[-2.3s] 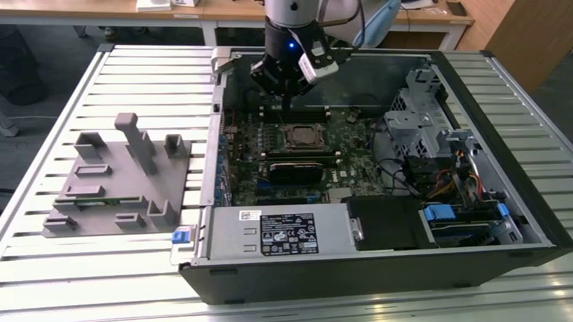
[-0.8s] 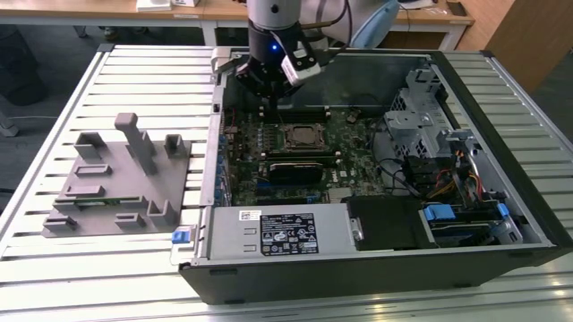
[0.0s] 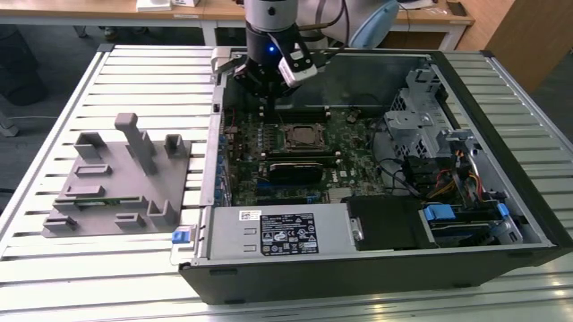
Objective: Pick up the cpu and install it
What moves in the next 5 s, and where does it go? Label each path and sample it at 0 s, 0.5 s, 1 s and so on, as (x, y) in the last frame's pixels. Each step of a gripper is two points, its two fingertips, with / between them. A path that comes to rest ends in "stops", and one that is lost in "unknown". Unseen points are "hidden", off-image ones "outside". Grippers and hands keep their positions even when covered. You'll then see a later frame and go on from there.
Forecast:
metal CPU socket lever: (280, 117) (280, 117) (280, 117) (280, 117) (280, 117) (281, 116) (282, 115) (287, 115) (297, 117) stops
gripper: (271, 112)/(270, 112) (270, 111)/(269, 111) (269, 109)/(269, 109) (269, 108)/(269, 108) (270, 107)/(269, 107) (273, 107)/(272, 107) (276, 107)/(276, 107) (281, 107)/(281, 107) stops

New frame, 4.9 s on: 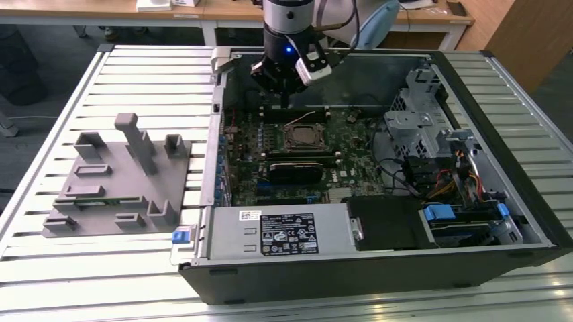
gripper: (284, 107)/(284, 107) (284, 107)/(284, 107) (286, 109)/(286, 109) (290, 111)/(290, 111) (292, 112)/(292, 112) (294, 114)/(293, 114) (296, 114)/(295, 114) (298, 114)/(297, 114) (299, 115)/(299, 115) stops

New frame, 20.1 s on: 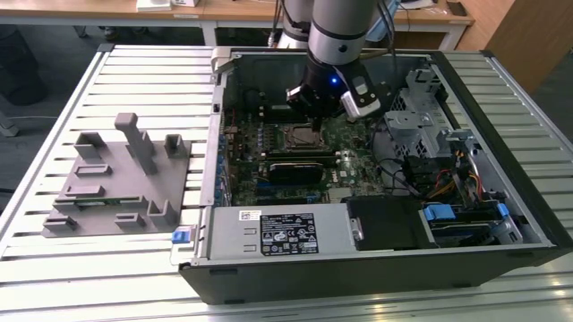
metal CPU socket lever: (319, 138) (316, 139) (313, 140) (311, 140) (309, 141) (308, 142) (307, 143) stops
gripper: (315, 130)/(315, 130) (315, 132)/(314, 132) (315, 135)/(315, 135) (311, 136)/(311, 136) (309, 138)/(308, 138) (303, 139)/(303, 139) (301, 140)/(301, 140) (300, 143)/(300, 143) stops

